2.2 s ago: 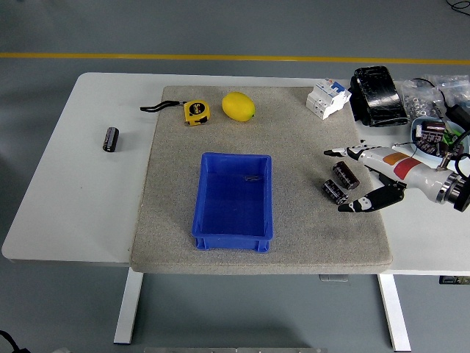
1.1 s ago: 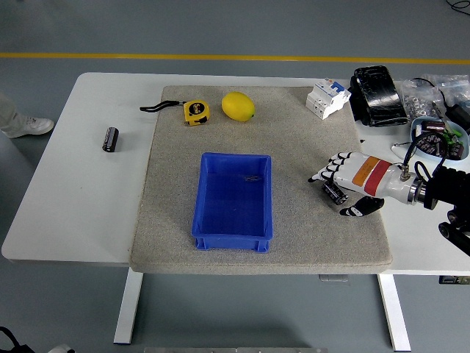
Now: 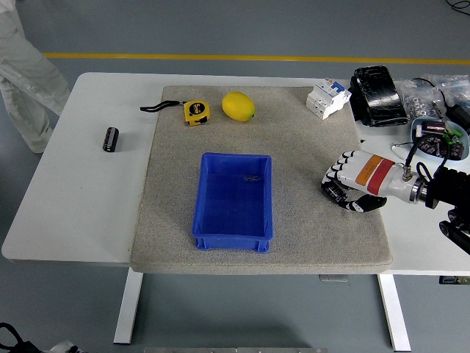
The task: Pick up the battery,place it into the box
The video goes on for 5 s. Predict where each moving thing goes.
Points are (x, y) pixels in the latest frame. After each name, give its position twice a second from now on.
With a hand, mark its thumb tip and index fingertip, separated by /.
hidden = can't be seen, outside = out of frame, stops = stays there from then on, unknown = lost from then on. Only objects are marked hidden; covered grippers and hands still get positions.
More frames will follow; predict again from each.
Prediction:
black cylindrical battery: (334, 192) (337, 189) (319, 173) (270, 160) (230, 179) (219, 206) stops
right robot hand: (339, 204)/(322, 185) (340, 201)/(325, 183) (322, 186)/(307, 167) (276, 174)/(255, 152) (249, 182)/(220, 155) (266, 180)/(231, 144) (330, 195)/(299, 157) (350, 199)/(319, 162) (356, 193)/(328, 157) (354, 191)/(329, 160) (352, 190)/(330, 163)

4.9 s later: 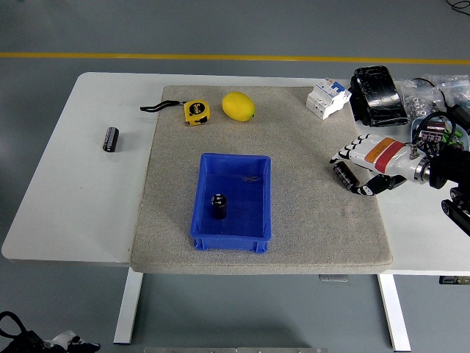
black cylindrical battery: (346, 176) (345, 176) (343, 176) (344, 160) (281, 154) (235, 180) (242, 190) (242, 199) (239, 200) stops
right robot hand: (352, 190)/(330, 163) (351, 189)/(331, 163) (347, 190)/(330, 167) (349, 175)/(333, 152) (288, 169)/(268, 146) (246, 192)/(214, 167) (257, 189)/(216, 157) (288, 144)/(257, 93) (351, 70)/(343, 21) (402, 28)/(410, 8) outside

